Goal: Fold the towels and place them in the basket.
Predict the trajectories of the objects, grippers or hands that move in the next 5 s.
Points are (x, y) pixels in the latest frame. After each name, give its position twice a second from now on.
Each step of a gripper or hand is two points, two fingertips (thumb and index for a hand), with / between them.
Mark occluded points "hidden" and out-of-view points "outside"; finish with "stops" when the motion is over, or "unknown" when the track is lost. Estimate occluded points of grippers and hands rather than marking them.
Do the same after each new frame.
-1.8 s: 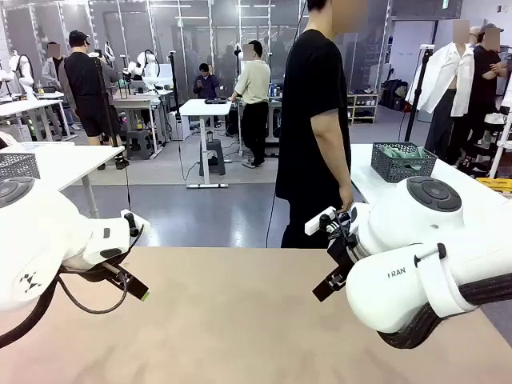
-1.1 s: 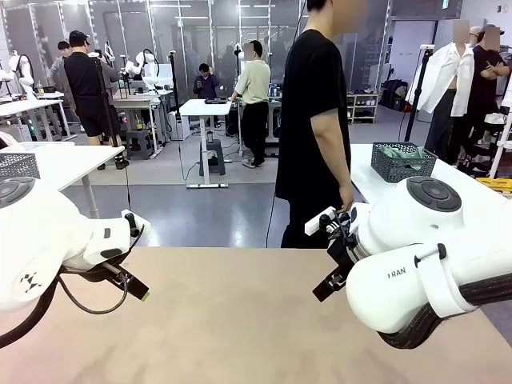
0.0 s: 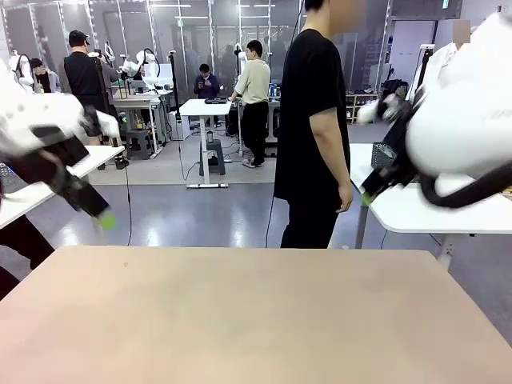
dark gray perforated basket: (403, 162) (403, 162) (403, 162) (403, 162) (403, 162) (403, 162) (394, 158) (395, 125) (402, 114) (402, 107) (400, 113)
gray towel: hidden hidden hidden hidden hidden hidden hidden hidden (371, 134) (360, 143) (354, 149)
green towel: hidden (403, 156) (403, 156) (403, 156) (403, 156) (403, 156) (397, 153) (388, 124) (376, 151) (380, 153) (382, 154)
hand on the left: (348, 207)/(337, 212) (348, 207)/(337, 212) (348, 208)/(337, 213) (347, 210)/(335, 215) (374, 170)/(365, 180) (418, 158)/(419, 166) (402, 150)/(402, 161) (404, 120)/(401, 130) (411, 111)/(414, 118) (410, 103)/(414, 109) (411, 109)/(413, 116)
robot's left gripper: (111, 227)/(86, 209) outside outside outside outside stops
robot's right gripper: (399, 186)/(366, 200) outside/(471, 106) outside outside stops

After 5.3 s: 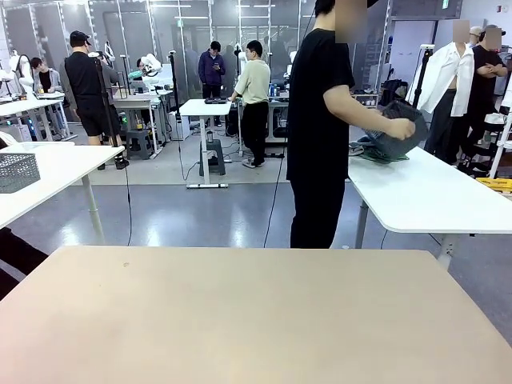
dark gray perforated basket: (396, 130) (382, 168) (413, 177) (444, 185) (475, 194) stops
light blue towel with loop: (373, 140) (373, 140) (373, 140) (373, 140) (373, 140) (376, 138) (378, 135) (378, 139) (373, 152) (264, 198) (242, 216)
hand on the left: (412, 124)/(411, 134) (405, 160)/(402, 171) (377, 177)/(373, 186) (349, 193)/(344, 202) (321, 210)/(314, 217) (326, 212)/(318, 220) (331, 215)/(322, 222) (326, 200)/(319, 209) (306, 158)/(308, 171) (250, 167)/(248, 177) (197, 202)/(194, 209)
hand on the right: outside outside outside outside (426, 160)/(430, 170) (412, 142)/(417, 148) (398, 125)/(403, 125) (376, 106)/(383, 103) (342, 86)/(352, 81) (288, 141)/(297, 141) (289, 183)/(291, 187)

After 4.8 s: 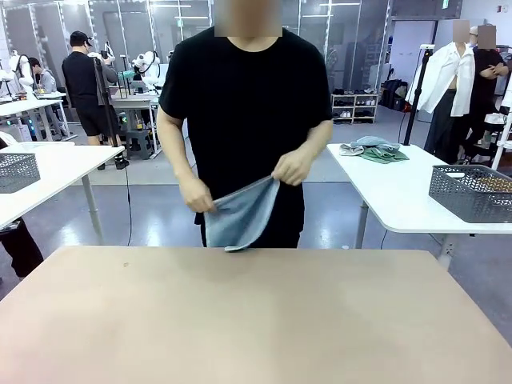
light blue towel with loop: (241, 214) (245, 218) (202, 326) (222, 318) stops
gray towel: (354, 149) hidden (354, 149) (354, 149) (354, 149) (354, 149) (354, 149) (354, 149) (354, 149) (355, 140) (362, 122)
hand on the left: (214, 207)/(210, 212) (171, 195)/(170, 206) (152, 258)/(149, 270) (181, 266)/(178, 277) (211, 229)/(204, 235) (259, 226)/(255, 238) (293, 219)/(287, 230) (327, 201)/(318, 209) (340, 197)/(330, 205) (346, 204)/(336, 210) (355, 194)/(348, 202)
hand on the right: (274, 174)/(278, 178) (312, 196)/(310, 202) (286, 265)/(300, 268) (290, 274)/(299, 270) (334, 225)/(346, 231) (318, 197)/(326, 202) (333, 179)/(340, 183) (350, 151)/(357, 150) (346, 153)/(352, 150) (349, 133)/(354, 128) (357, 99)/(363, 95)
robot's left gripper: outside outside outside outside outside outside outside outside (6, 325)/(7, 268) (21, 344)/(22, 287) (25, 347)/(29, 290)
robot's right gripper: outside outside outside outside outside outside outside (442, 164)/(420, 201) (393, 257)/(389, 306) (391, 275)/(390, 326) (383, 279)/(383, 331)

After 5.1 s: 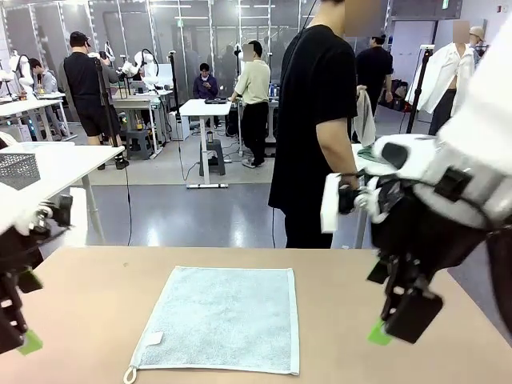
gray towel: (363, 118) (368, 121) (365, 134) (363, 139) (362, 142) (363, 141) (364, 138) (386, 152) (405, 155) (403, 159) (397, 164)
hand on the left: (357, 190)/(351, 199) (372, 161)/(369, 170) (376, 153)/(372, 161) (374, 158)/(369, 166) (371, 163)/(364, 172) (370, 165)/(363, 174) (372, 164)/(367, 172) (416, 126)/(416, 135) (415, 134)/(413, 143) (414, 142)/(411, 151) (414, 150)/(410, 159)
hand on the right: (359, 91)/(365, 88) (368, 91)/(375, 88) (367, 106)/(374, 104) (367, 112)/(374, 111) (368, 115)/(374, 115) (369, 113)/(376, 112) (370, 111)/(377, 109) (383, 116)/(389, 114) (379, 123)/(385, 120) outside outside
robot's left gripper: (34, 349)/(39, 292) (90, 355)/(102, 305) (121, 366)/(132, 320) (117, 369)/(132, 325) (115, 369)/(131, 325) (125, 373)/(141, 333) outside/(146, 347) outside/(150, 349) outside/(151, 349) (142, 382)/(151, 355) (146, 373)/(151, 356)
robot's right gripper: (372, 286)/(373, 339) (298, 332)/outside (279, 362)/outside (283, 357)/outside (283, 359)/outside (286, 358)/outside (286, 363)/outside (287, 365)/outside (289, 369)/outside (293, 366)/outside (293, 376)/outside

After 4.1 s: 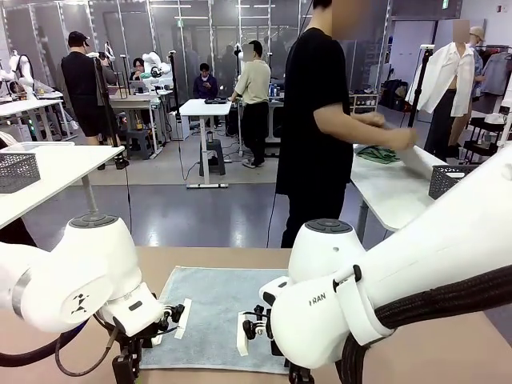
gray towel: (409, 155) (402, 160) (395, 165) (389, 171) (385, 174) (386, 174) (386, 174) (381, 165) (375, 157) (376, 163) (379, 169)
hand on the left: (414, 135)/(412, 145) (414, 144)/(411, 153) (414, 152)/(410, 161) (414, 161)/(409, 169) (413, 168)/(409, 177) (410, 175)/(410, 184) (376, 178)/(374, 186) (377, 175)/(374, 184) (377, 173)/(374, 182) (373, 174)/(369, 183) (369, 175)/(365, 184)
hand on the right: (378, 124)/(384, 122) outside outside outside outside outside outside outside (366, 134)/(374, 133) (373, 151)/(382, 150) (377, 165)/(387, 166)
robot's left gripper: outside/(151, 349) (143, 381)/(151, 356) (147, 371)/(151, 358) (149, 366)/(150, 362) (150, 365)/(151, 361) (151, 341)/(152, 337) (148, 332)/(149, 328) (132, 332)/(133, 328) (144, 322)/(145, 319) (155, 307)/(155, 304) (156, 307)/(157, 304)
robot's right gripper: (289, 369)/outside (294, 364)/outside (292, 367)/outside (292, 374)/(292, 378) (292, 374)/(292, 376) (293, 343)/(293, 345) (292, 332)/(292, 333) (301, 326)/(301, 328) (294, 315)/(294, 316) (293, 304)/(293, 306) (291, 306)/(291, 307)

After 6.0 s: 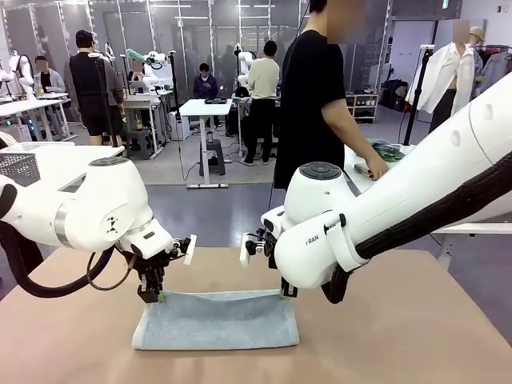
blue towel: (375, 145) (375, 145) (375, 145) (375, 145) (375, 145) (375, 145) (375, 144) (372, 142) (371, 137) (369, 130) (368, 126)
hand on the left: (385, 170)/(378, 178) outside outside outside outside outside outside outside outside outside (371, 125)/(370, 133)
hand on the right: outside outside outside outside outside outside (362, 139)/(371, 138) (365, 136)/(373, 134) (365, 125)/(374, 122) (364, 112)/(374, 109) (364, 104)/(374, 102)
robot's left gripper: (162, 302)/(162, 299) (162, 310)/(165, 298) (161, 305)/(165, 288) (163, 299)/(161, 273) (157, 293)/(141, 269) (155, 297)/(138, 273) (145, 283)/(126, 260) (88, 236)/(61, 214) (17, 172)/outside outside outside
robot's right gripper: (284, 294)/(284, 295) (285, 293)/(284, 299) (286, 278)/(284, 303) (292, 270)/(287, 299) (308, 268)/(289, 292) (308, 269)/(287, 293) (313, 269)/(287, 290) (323, 295)/(287, 310) (316, 313)/(280, 323) (311, 322)/(274, 327) (310, 327)/(273, 330)

